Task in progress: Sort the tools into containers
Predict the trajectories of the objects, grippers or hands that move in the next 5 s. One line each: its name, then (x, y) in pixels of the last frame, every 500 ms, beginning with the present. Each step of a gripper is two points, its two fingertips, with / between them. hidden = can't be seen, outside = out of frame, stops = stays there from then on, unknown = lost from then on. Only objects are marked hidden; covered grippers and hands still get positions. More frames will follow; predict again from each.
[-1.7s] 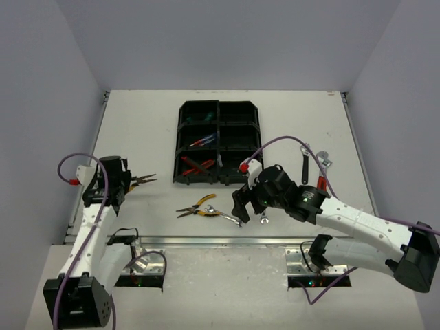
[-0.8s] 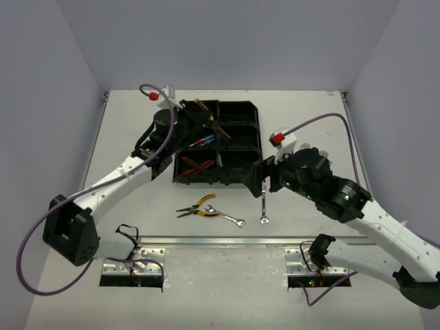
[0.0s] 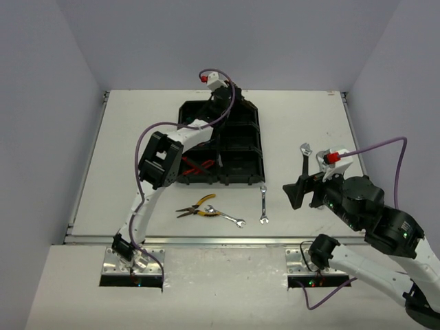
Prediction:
robot's left gripper: (237, 89)/(238, 88) (229, 105)/(242, 99) (224, 75)/(244, 63) (174, 182)/(186, 162) (187, 201)/(195, 190) (195, 205)/(203, 195) (201, 205)/(206, 199) (199, 205)/(207, 197) (193, 189)/(214, 187) (196, 188)/(209, 195) (203, 197)/(204, 197)
robot's right gripper: (285, 185)/(310, 176) (281, 187)/(306, 177) (275, 185)/(300, 175) (262, 189)/(286, 178) (258, 191)/(281, 181) (259, 192)/(281, 182) (258, 195)/(280, 185) (257, 196)/(279, 186) (257, 197)/(279, 187) (254, 201)/(275, 188) (256, 201)/(275, 188)

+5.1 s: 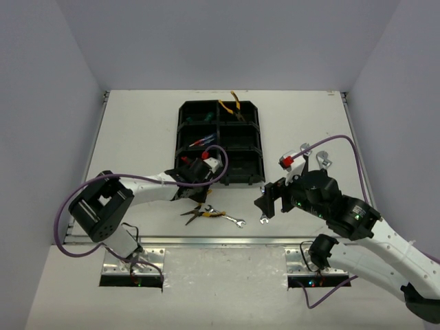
yellow-handled pliers: (202, 210) (202, 214) (218, 179) (226, 149) (231, 120) (236, 105) (239, 108) stops
robot's left gripper: (204, 197)/(204, 197) (205, 202)/(206, 202) (211, 176)/(211, 177) (218, 101)/(219, 101) (215, 93)/(216, 92) (215, 101)/(219, 94) (213, 89)/(225, 70) (165, 140)/(182, 124) (140, 171)/(164, 162) (143, 174)/(168, 167) (147, 174)/(172, 169)
robot's right gripper: (255, 201)/(275, 188) (254, 202)/(273, 189) (257, 197)/(277, 185) (275, 188)/(298, 177) (276, 192)/(299, 181) (275, 192)/(299, 180) (269, 190)/(294, 180) (263, 181)/(287, 177) (259, 186)/(283, 185) (256, 197)/(277, 195) (258, 205)/(268, 204)

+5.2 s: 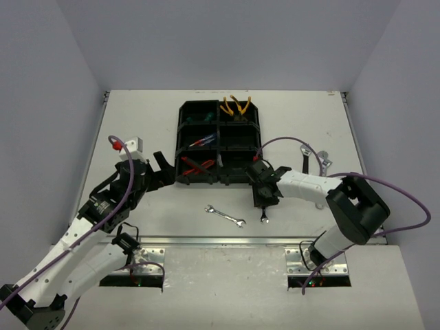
small silver open-end wrench: (263, 205) (263, 205) (263, 204) (270, 206) (266, 184) (249, 130) (243, 137) (237, 146) hidden (237, 146) (237, 146)
robot's left gripper: (147, 174)/(172, 169) (148, 173)/(173, 169) (148, 173)/(172, 169) (146, 173)/(171, 168) (146, 173)/(170, 168) (146, 173)/(170, 168) (146, 172)/(171, 168) (146, 173)/(171, 168) (144, 172)/(169, 167) (132, 171)/(158, 164) (134, 170)/(160, 165)
robot's right gripper: (259, 205)/(266, 205) (261, 203)/(265, 203) (263, 204)/(263, 204) (270, 204)/(270, 204) (264, 179)/(264, 179) (248, 120)/(248, 120) (241, 137)/(243, 135) (232, 120)/(250, 106) (216, 191)/(233, 174) (219, 215)/(228, 205) (221, 215)/(222, 214)

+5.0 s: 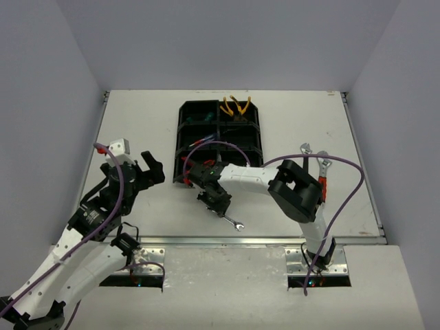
larger silver open-end wrench: (224, 217) (223, 218) (224, 167) (236, 124) (235, 136) stops
robot's left gripper: (134, 170)/(160, 165) (133, 170)/(159, 164) (133, 170)/(159, 164) (135, 169)/(161, 165) (137, 169)/(163, 165) (141, 168)/(167, 165) (143, 169)/(169, 167) stops
robot's right gripper: (221, 216)/(222, 214) (220, 213)/(220, 213) (227, 143)/(227, 143) (235, 124)/(235, 124) (236, 133)/(250, 116) (308, 151)/(331, 157) (309, 170)/(326, 174) (311, 168)/(328, 175) (317, 176)/(326, 180) (318, 176)/(323, 178) (315, 168)/(319, 170)

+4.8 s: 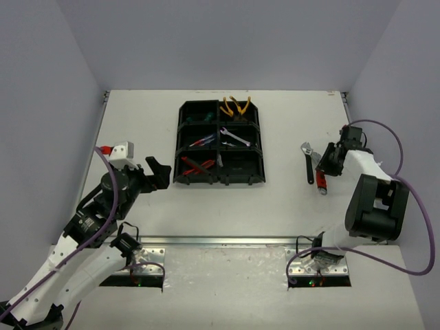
red-handled adjustable wrench: (320, 173) (311, 179) (307, 184) (305, 186) (305, 186) (305, 186) (303, 184) (302, 181) (303, 181) (303, 182) (304, 174)
robot's right gripper: (318, 169)/(322, 171) (309, 176)/(313, 178) (303, 181)/(307, 183) (299, 181)/(309, 185) (298, 182)/(309, 186) (297, 184)/(309, 188) (300, 180)/(307, 181) (299, 175)/(308, 177) (301, 174)/(305, 175) (303, 174)/(307, 175) (303, 165)/(307, 166)

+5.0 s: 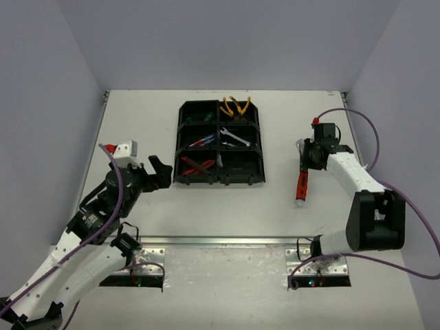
red-handled adjustable wrench: (304, 174) (285, 151) (256, 142) (248, 140) (244, 135) (254, 131) (258, 160) (256, 166) stops
robot's right gripper: (302, 165)/(306, 165) (285, 142)/(289, 143) (255, 133)/(259, 134) (246, 128)/(250, 130) (245, 127)/(249, 128) (250, 124)/(254, 121) (252, 159)/(254, 155) (247, 164)/(249, 161) (246, 163)/(248, 159) (245, 167)/(247, 163) (243, 164)/(245, 158)

